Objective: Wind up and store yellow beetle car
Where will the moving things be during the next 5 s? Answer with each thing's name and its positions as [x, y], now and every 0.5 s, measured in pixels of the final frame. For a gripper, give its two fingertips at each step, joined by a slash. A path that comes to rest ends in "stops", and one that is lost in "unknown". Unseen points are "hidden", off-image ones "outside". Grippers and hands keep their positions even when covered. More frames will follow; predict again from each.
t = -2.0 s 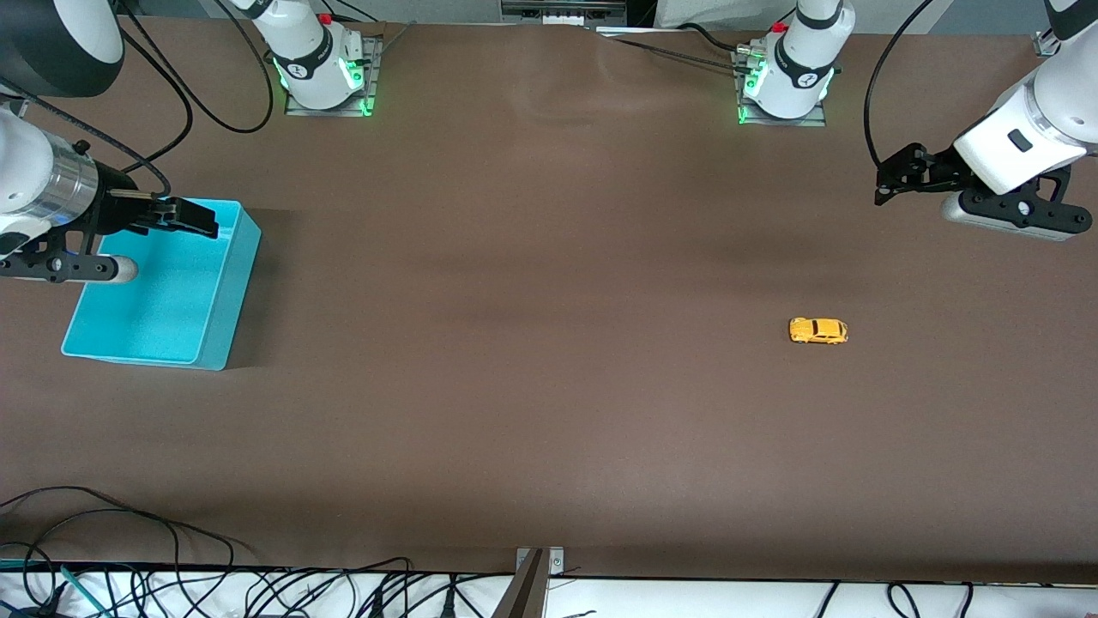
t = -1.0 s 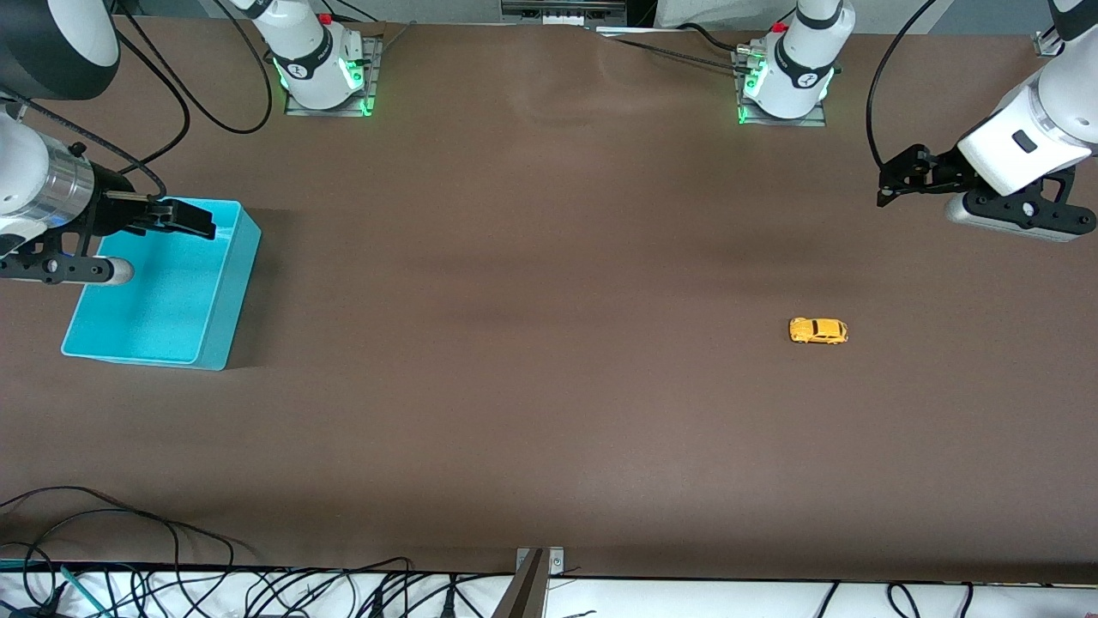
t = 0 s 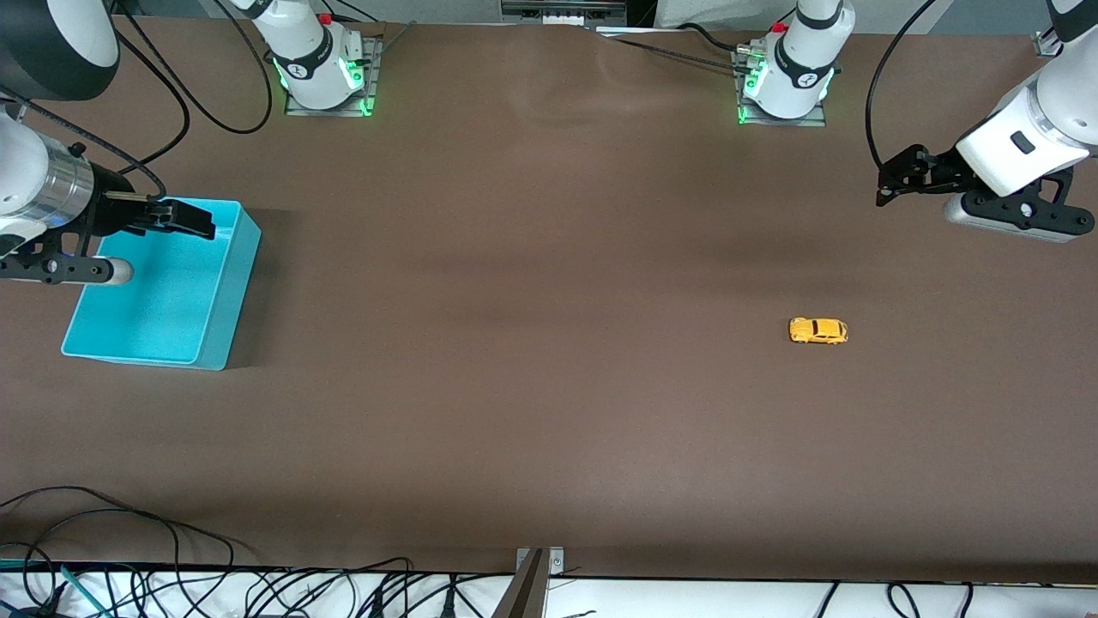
robot's left gripper: [881, 199]/[948, 212] [881, 200]/[947, 212] [881, 200]/[947, 213] [880, 199]/[946, 211] [877, 197]/[943, 211] [870, 222]/[926, 251] [854, 269]/[897, 311] [853, 296]/[881, 344] [842, 302]/[857, 351] [833, 306]/[837, 351] [825, 309]/[828, 352]
robot's right gripper: [145, 229]/[209, 232] [145, 229]/[209, 232] [145, 229]/[209, 232] [145, 229]/[209, 232] [145, 228]/[209, 232] [145, 228]/[209, 232] [145, 228]/[209, 232] [146, 228]/[209, 231] [146, 228]/[209, 231] [149, 209]/[213, 213] [144, 206]/[209, 208]

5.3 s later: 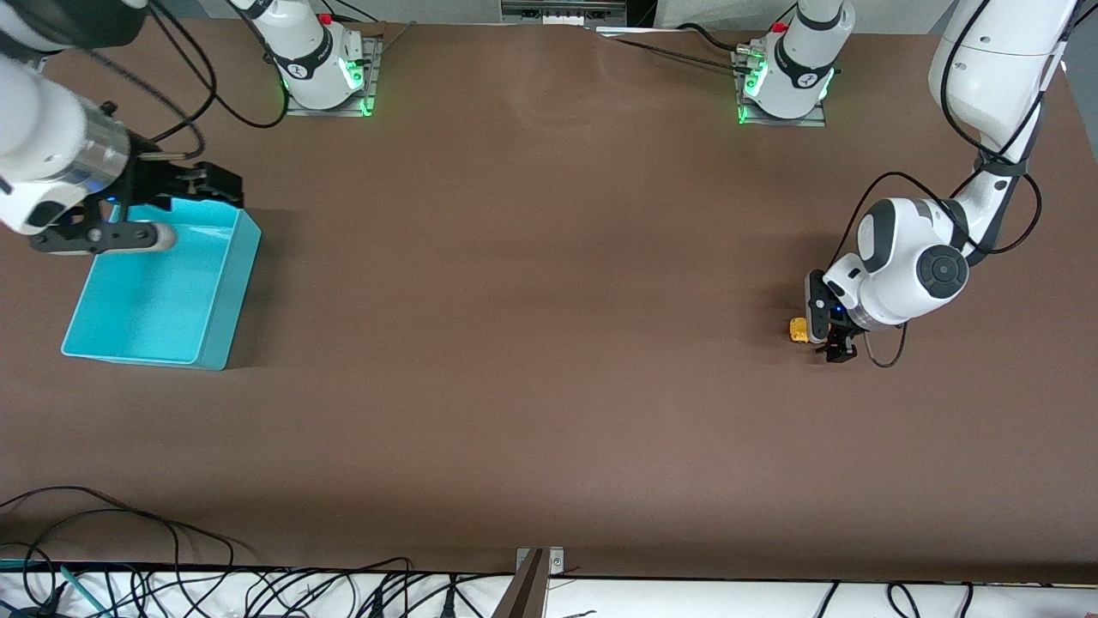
yellow toy beetle car: [818, 330] [818, 330] [819, 330] [846, 330] [878, 332] [900, 333] [922, 333] [941, 329] [959, 325] [958, 320] [875, 324]
robot's left gripper: [821, 309]/[823, 351] [820, 322]/[822, 343] [821, 321]/[823, 342] [847, 320]/[850, 340] [882, 323]/[884, 344] [906, 324]/[909, 345] [927, 323]/[931, 344] [952, 318]/[955, 338] [965, 316]/[969, 337] [963, 310]/[967, 333] [963, 291]/[964, 337]
robot's right gripper: [167, 204]/[234, 201] [176, 203]/[244, 197] [159, 205]/[227, 202] [125, 198]/[196, 195] [36, 188]/[113, 187] [3, 200]/[81, 198] [35, 246]/[106, 243] [69, 256]/[136, 252] stops

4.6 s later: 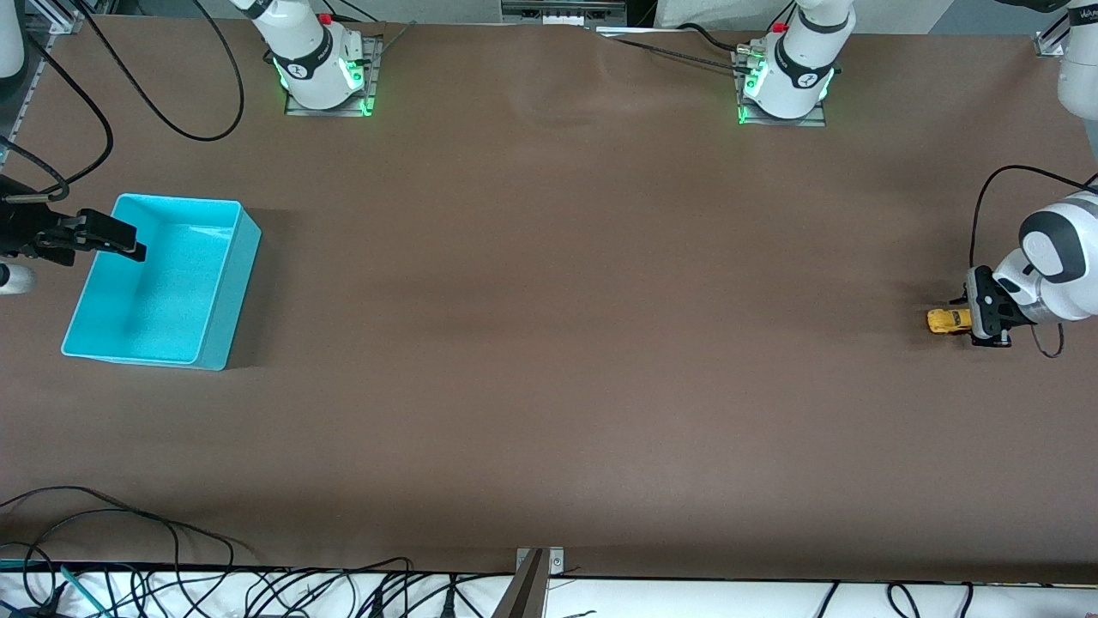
yellow toy beetle car: [956, 319] [866, 324] [644, 343] [424, 363] [262, 382] [104, 402] [74, 406] [55, 409] stops
robot's left gripper: [959, 305]/[963, 332] [965, 292]/[967, 337] [975, 285]/[980, 333] [977, 284]/[986, 334] [969, 284]/[978, 334] [963, 282]/[973, 333] [950, 275]/[964, 326] [911, 263]/[934, 312] [855, 253]/[887, 298] [818, 248]/[858, 286] [810, 248]/[853, 283]
robot's right gripper: [74, 259]/[140, 254] [75, 259]/[140, 255] [76, 258]/[141, 254] [79, 258]/[144, 254] [83, 258]/[147, 253] [95, 259]/[158, 253] [109, 258]/[170, 250] [117, 261]/[178, 251] [132, 269]/[192, 259] [148, 292]/[210, 277] [45, 284]/[104, 255]

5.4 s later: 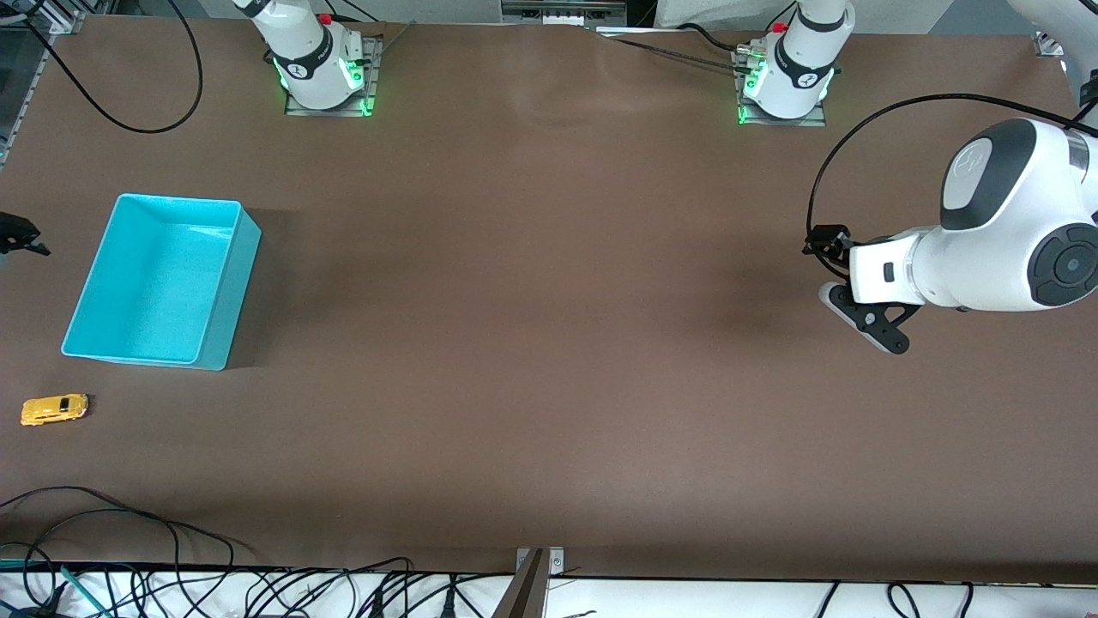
yellow toy beetle car: [55, 409] [55, 409] [55, 409] [55, 409] [55, 409] [55, 409] [55, 409] [57, 405] [58, 399] [39, 392] [15, 382]
robot's right gripper: outside/[41, 252] [7, 339]/[45, 295] outside/[18, 325] outside/[33, 346] [5, 410]/[40, 365] [33, 417]/[58, 372] [41, 422]/[60, 377] [48, 417]/[66, 375] [54, 410]/[65, 385] [51, 405]/[61, 381] outside/[6, 372]

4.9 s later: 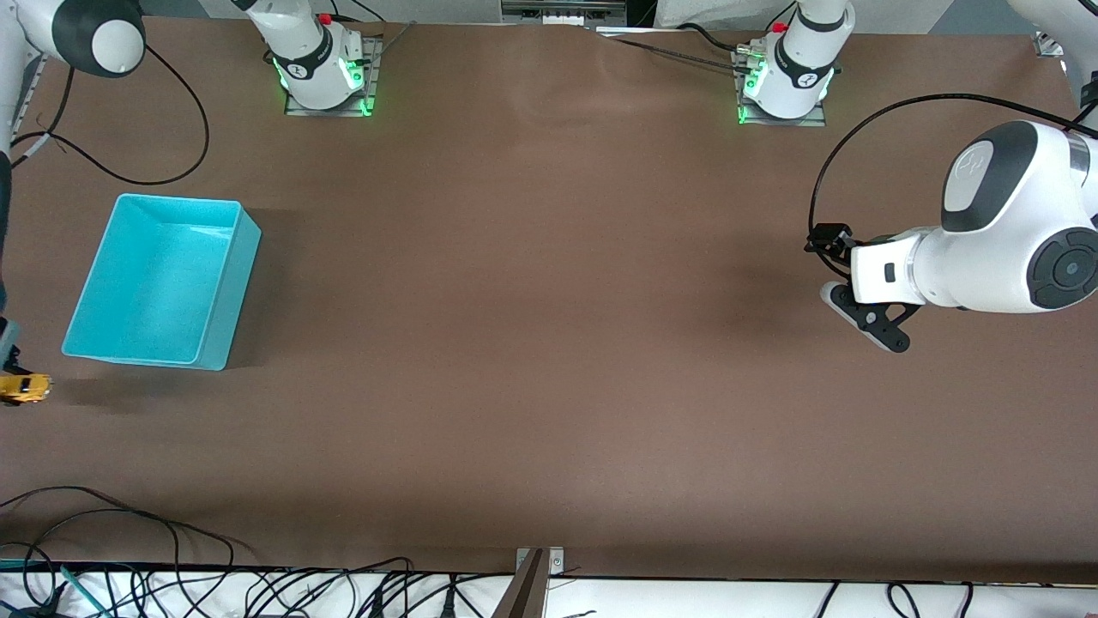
yellow toy beetle car: [21, 388] [1, 366] [45, 326] [144, 306] [174, 296] [175, 290] [177, 287] stops
robot's left gripper: [812, 246]/[854, 280] [813, 246]/[855, 280] [813, 246]/[855, 280] [818, 247]/[860, 281] [829, 250]/[877, 283] [859, 261]/[918, 288] [864, 202]/[933, 220] [868, 189]/[934, 205] stops
robot's right gripper: [13, 401]/[24, 375] outside [40, 342]/[54, 313] [142, 318]/[152, 293] [172, 309]/[180, 286] [169, 298]/[177, 276] [171, 297]/[178, 275] [168, 299]/[179, 268] [141, 298]/[163, 257] [98, 259]/[143, 225] [42, 240]/[107, 224]

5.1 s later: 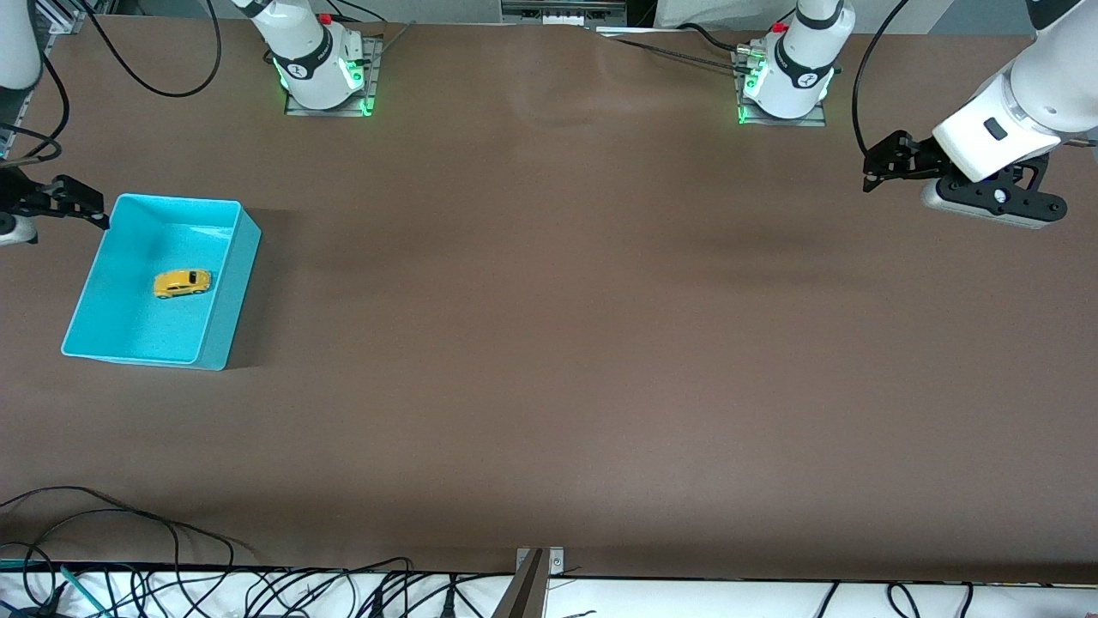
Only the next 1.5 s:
robot's right gripper: [36, 236]/[102, 224] outside/[59, 211] [7, 202]/[86, 206] [26, 193]/[101, 198]

